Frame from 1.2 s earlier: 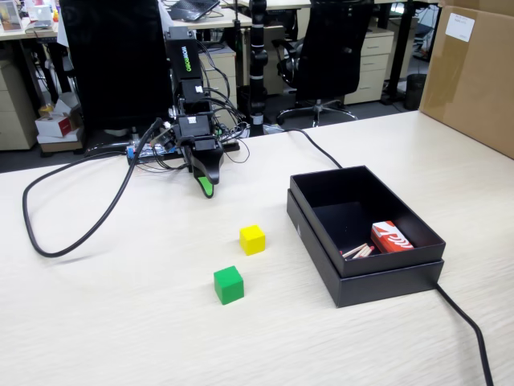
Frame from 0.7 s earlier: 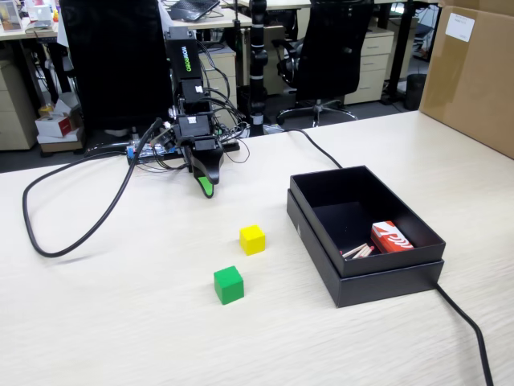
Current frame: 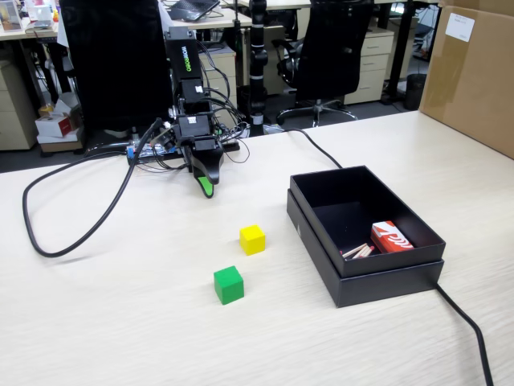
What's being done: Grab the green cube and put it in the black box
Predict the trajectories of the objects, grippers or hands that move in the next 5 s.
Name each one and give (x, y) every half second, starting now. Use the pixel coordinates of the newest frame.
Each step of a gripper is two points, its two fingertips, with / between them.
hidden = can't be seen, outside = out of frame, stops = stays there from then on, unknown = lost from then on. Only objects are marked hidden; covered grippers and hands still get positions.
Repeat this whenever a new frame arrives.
green cube: (229, 285) (229, 285) (229, 285) (229, 285) (229, 285) (229, 285) (229, 284) (228, 283) (231, 268) (247, 196) (279, 193)
black robot gripper: (210, 197)/(215, 183) (210, 197)/(215, 183) (210, 197)/(215, 183) (206, 184)/(213, 180) (208, 182)/(222, 174) (212, 232)/(230, 235) (216, 273)/(236, 285) (220, 281)/(234, 292) (226, 273)/(236, 282) (243, 205)/(255, 211) (275, 202)/(287, 207)

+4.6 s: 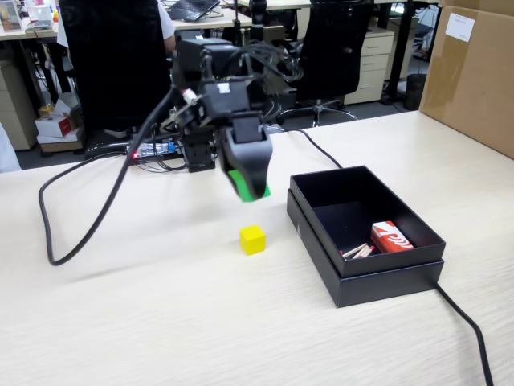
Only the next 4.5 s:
green cube: (251, 182) (286, 195) (321, 209) (329, 214) stops
black robot gripper: (247, 191)/(259, 196) (282, 204)/(294, 210) (317, 217)/(330, 223) (314, 192)/(334, 186) (301, 158)/(330, 136) (231, 165)/(241, 151) (207, 185)/(209, 180) (203, 198)/(204, 185) (203, 203)/(205, 179) (203, 203)/(205, 179)

